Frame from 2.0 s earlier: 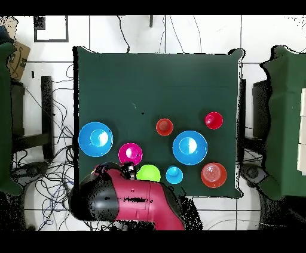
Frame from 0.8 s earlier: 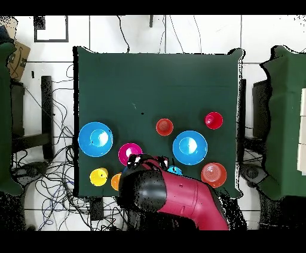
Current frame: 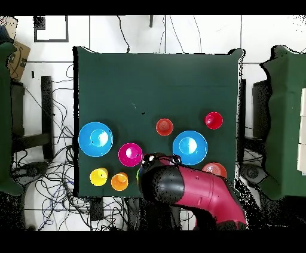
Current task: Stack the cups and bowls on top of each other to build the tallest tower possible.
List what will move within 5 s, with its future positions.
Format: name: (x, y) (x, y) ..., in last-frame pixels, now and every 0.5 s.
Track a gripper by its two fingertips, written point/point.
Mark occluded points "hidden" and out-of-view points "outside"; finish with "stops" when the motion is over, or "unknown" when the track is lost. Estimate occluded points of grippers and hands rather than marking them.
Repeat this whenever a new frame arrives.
gripper: (158, 154)/(169, 155) (170, 151)/(181, 152) (182, 143)/(193, 144) (186, 139)/(196, 139) (181, 138)/(191, 137) (175, 137)/(184, 136) (168, 139)/(177, 136) (164, 139)/(174, 136) (163, 140)/(173, 137) (153, 142)/(162, 138) (146, 145)/(155, 141)

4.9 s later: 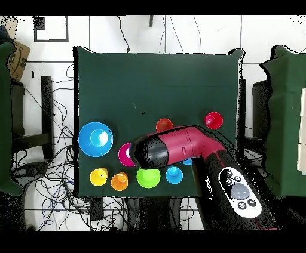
gripper: (147, 145)/(156, 140) (140, 145)/(149, 141) (132, 146)/(141, 141) (130, 145)/(139, 141) (134, 146)/(142, 141) (137, 146)/(145, 141) (138, 142)/(147, 137) (140, 136)/(149, 132) (144, 136)/(154, 133) (136, 137)/(146, 134) (134, 140)/(144, 136)

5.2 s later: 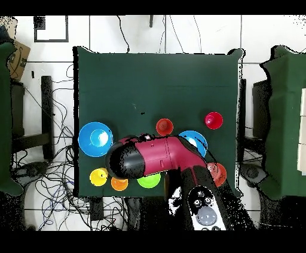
gripper: (135, 140)/(145, 137) (137, 142)/(147, 138) (137, 145)/(146, 141) (136, 147)/(145, 144) (139, 143)/(148, 140) (140, 144)/(150, 140) (140, 144)/(150, 141) (139, 147)/(148, 144) (135, 151)/(143, 148) stops

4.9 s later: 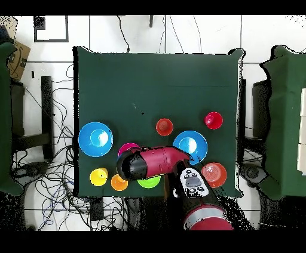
gripper: (135, 153)/(143, 150) (134, 153)/(143, 150) (135, 154)/(144, 151) (135, 154)/(143, 151) (134, 155)/(142, 151) (133, 154)/(141, 151) (133, 153)/(142, 149) (133, 150)/(142, 147) (134, 148)/(143, 144) (134, 144)/(143, 141) (136, 147)/(144, 143)

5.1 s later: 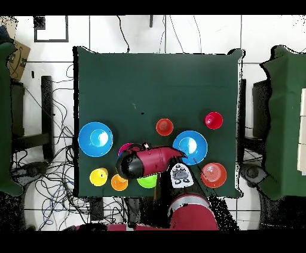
magenta bowl: (130, 155) (130, 155) (130, 155) (130, 155) (127, 156) (126, 157) (126, 156) (127, 151) (129, 145) (130, 141) (134, 137)
gripper: (136, 147)/(144, 144) (133, 147)/(141, 144) (132, 150)/(140, 146) (132, 152)/(140, 148) (136, 150)/(136, 150) (137, 151)/(137, 151) (136, 149)/(136, 149) (137, 144)/(137, 144) (137, 139)/(137, 139) (139, 136)/(139, 136) (143, 133)/(143, 133)

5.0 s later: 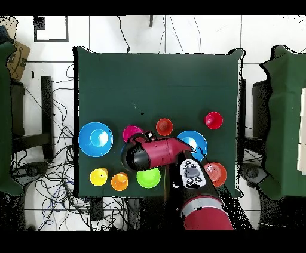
magenta bowl: (134, 137) (135, 134) (134, 129) (134, 124) (135, 123) (138, 126) (144, 126) (149, 125) (149, 123) (152, 125) (157, 129)
gripper: (143, 133)/(143, 133) (144, 129)/(144, 129) (142, 125)/(142, 125) (143, 118)/(143, 118) (145, 120)/(145, 120) (148, 123)/(148, 123) (158, 122)/(158, 122) (162, 121)/(162, 121) (161, 119)/(161, 119) (164, 120)/(164, 120) (170, 125)/(170, 125)

